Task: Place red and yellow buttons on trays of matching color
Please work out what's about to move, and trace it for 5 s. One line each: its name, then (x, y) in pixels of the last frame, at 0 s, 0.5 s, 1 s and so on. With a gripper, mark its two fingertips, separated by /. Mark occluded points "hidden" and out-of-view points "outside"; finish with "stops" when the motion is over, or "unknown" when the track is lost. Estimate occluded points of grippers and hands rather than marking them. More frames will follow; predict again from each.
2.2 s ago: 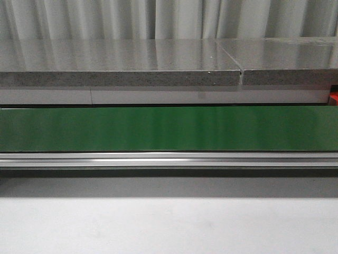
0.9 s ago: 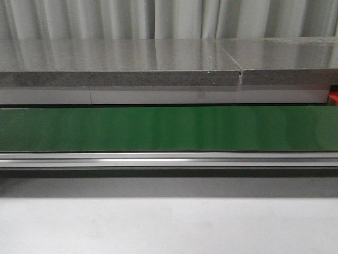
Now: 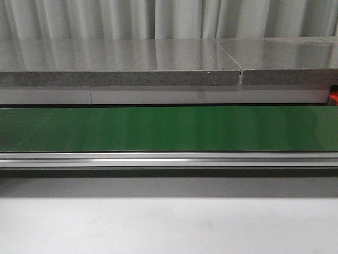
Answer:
red mushroom push button: hidden hidden hidden hidden (11, 113) (25, 113) (43, 113) (63, 113) (84, 113) (105, 112) (125, 112)

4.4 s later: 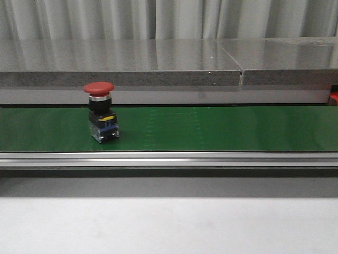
red mushroom push button: (101, 112) (121, 112) (142, 112) (162, 112) (182, 112) (202, 112) (223, 112) (244, 111) (266, 111) (287, 111) (310, 111)
yellow mushroom push button: hidden hidden hidden hidden hidden hidden hidden hidden (7, 109) (22, 109) (42, 109)

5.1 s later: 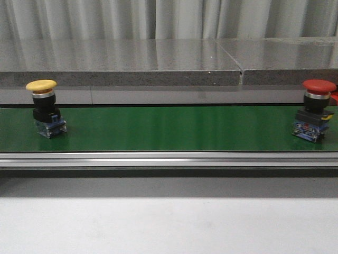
red mushroom push button: (314, 111) (333, 111) hidden hidden hidden hidden hidden hidden hidden hidden hidden
yellow mushroom push button: (46, 109) (67, 108) (87, 108) (107, 108) (126, 108) (146, 108) (166, 108) (185, 108) (205, 108) (227, 108) (248, 107)
robot's right gripper: outside outside outside outside outside outside outside outside outside outside (294, 89)/(332, 83)

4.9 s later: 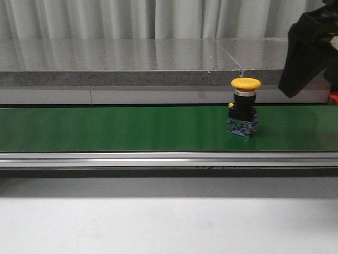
yellow mushroom push button: (244, 107) (265, 107) (285, 107) hidden hidden hidden hidden hidden hidden hidden hidden
robot's right gripper: (305, 89)/outside (266, 99)/(300, 94) (280, 102)/(299, 99) outside outside outside outside outside outside outside outside

